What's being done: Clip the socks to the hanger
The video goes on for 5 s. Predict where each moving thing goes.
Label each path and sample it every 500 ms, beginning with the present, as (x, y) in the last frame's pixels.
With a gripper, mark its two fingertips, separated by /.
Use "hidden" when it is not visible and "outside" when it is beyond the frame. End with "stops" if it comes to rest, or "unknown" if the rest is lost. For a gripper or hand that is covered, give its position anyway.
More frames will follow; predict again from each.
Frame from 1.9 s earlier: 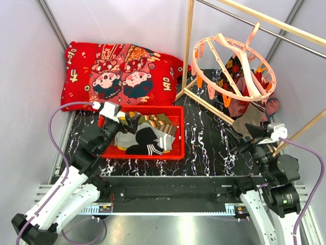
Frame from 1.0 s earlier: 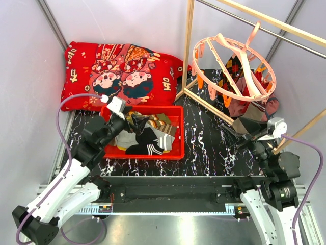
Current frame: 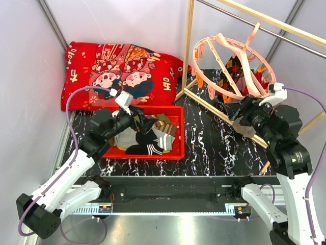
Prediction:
pink round clip hanger: (234, 67) (233, 66) (230, 63) (230, 64) (229, 64) stops
robot's left gripper: (145, 110)/(157, 118) (146, 111)/(159, 119) (159, 109)/(171, 118) (177, 110)/(188, 120) (185, 108)/(196, 120) (197, 99)/(206, 113) (213, 98)/(220, 109) (222, 92)/(226, 102) (227, 98)/(228, 101) (229, 101)/(230, 103) (230, 107)/(232, 109)
robot's right gripper: (225, 104)/(238, 106) (229, 95)/(240, 99) (229, 94)/(239, 97) (229, 95)/(238, 97) (228, 93)/(237, 94) (225, 91)/(234, 92) (224, 91)/(233, 92) (224, 92)/(233, 93) (226, 92)/(236, 93) (228, 96)/(239, 97) (232, 101)/(243, 102)

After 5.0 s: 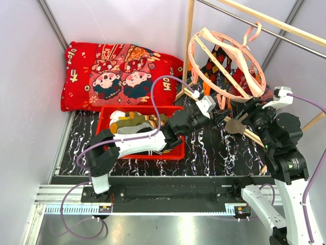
pink round clip hanger: (227, 66) (228, 66) (229, 65) (231, 66) (233, 67) stops
robot's left gripper: (230, 107)/(232, 109) (233, 107)/(235, 110) (234, 107)/(236, 109) (234, 107)/(236, 110) (221, 110)/(229, 118) (182, 109)/(198, 120) (152, 117)/(168, 126) (148, 128)/(155, 139) (147, 136)/(147, 136) (156, 112)/(156, 112) (143, 131)/(144, 132)
robot's right gripper: (232, 101)/(243, 102) (231, 102)/(242, 103) (232, 99)/(242, 101) (234, 99)/(239, 100) (236, 98)/(240, 99) stops

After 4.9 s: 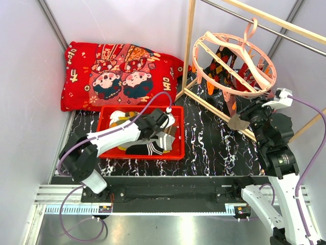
black sock with white stripes: (148, 135) (146, 128) (146, 121) (158, 120) (146, 134) (146, 134) (151, 135) (151, 135) (143, 133) (161, 124) (186, 117)
robot's left gripper: (146, 130)/(146, 130) (136, 134)/(137, 135) (139, 118)/(139, 118) (150, 119)/(150, 119) (133, 135)/(136, 137) (148, 126)/(152, 131) (151, 131)/(153, 135) (151, 134)/(151, 134) (150, 126)/(150, 126) (163, 115)/(163, 115) (182, 102)/(182, 102)

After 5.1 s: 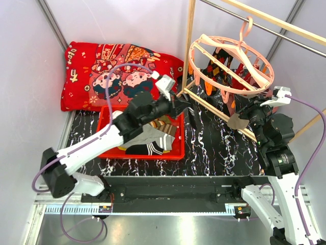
black sock with white stripes: (192, 115) (213, 124) (222, 126) (224, 127) (225, 127) (225, 127) (226, 127) (226, 127) (228, 124) stops
robot's left gripper: (190, 104)/(190, 104) (213, 111)/(213, 111) (225, 114)/(225, 114) (227, 115)/(227, 115) (229, 114)/(229, 114) (229, 115)/(229, 115) (230, 116)/(230, 116) (230, 116)/(230, 116) (232, 113)/(232, 113) (233, 112)/(233, 112) (231, 110)/(234, 113)
robot's right gripper: (237, 95)/(239, 95) (234, 95)/(237, 95) (231, 95)/(234, 95) (231, 95)/(233, 95) (231, 95)/(233, 95) (231, 95)/(234, 95) (231, 95)/(234, 95) (231, 95)/(234, 95) (231, 95)/(234, 95) stops

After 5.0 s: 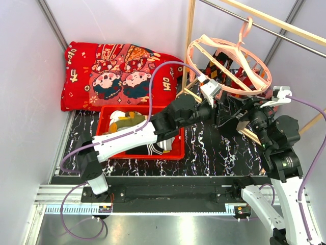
black sock with white stripes: (229, 123) (220, 120) (214, 112) (210, 112) (213, 116) (223, 117) (232, 121) (236, 123) (236, 121) stops
robot's left gripper: (231, 110)/(234, 114) (212, 114)/(221, 124) (197, 90)/(206, 99) (206, 84)/(210, 89) (210, 88)/(212, 90) (217, 97)/(220, 99) (221, 98)/(223, 100) (221, 99)/(224, 101) (213, 105)/(222, 116) (217, 98)/(222, 110) (221, 102)/(225, 111)
robot's right gripper: (229, 95)/(241, 96) (234, 95)/(246, 94) (229, 96)/(241, 96) (235, 96)/(248, 98) (232, 96)/(245, 95) (219, 98)/(228, 98) (222, 95)/(229, 97) (225, 96)/(227, 97) stops

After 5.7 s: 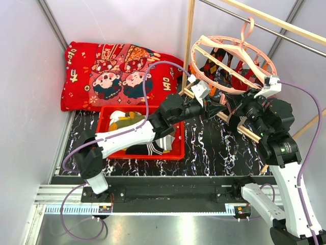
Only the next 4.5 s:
robot's left gripper: (225, 104)/(226, 105) (224, 103)/(225, 104) (224, 104)/(225, 106) (224, 104)/(225, 106) (224, 105)/(225, 106) (217, 107)/(224, 115) (176, 108)/(189, 119) (152, 131)/(159, 139) (150, 140)/(156, 146) (154, 145)/(157, 148)
robot's right gripper: (227, 94)/(227, 94) (225, 95)/(233, 96) (219, 97)/(231, 96) (218, 96)/(227, 95) (221, 95)/(224, 95) (223, 93)/(226, 93) stops

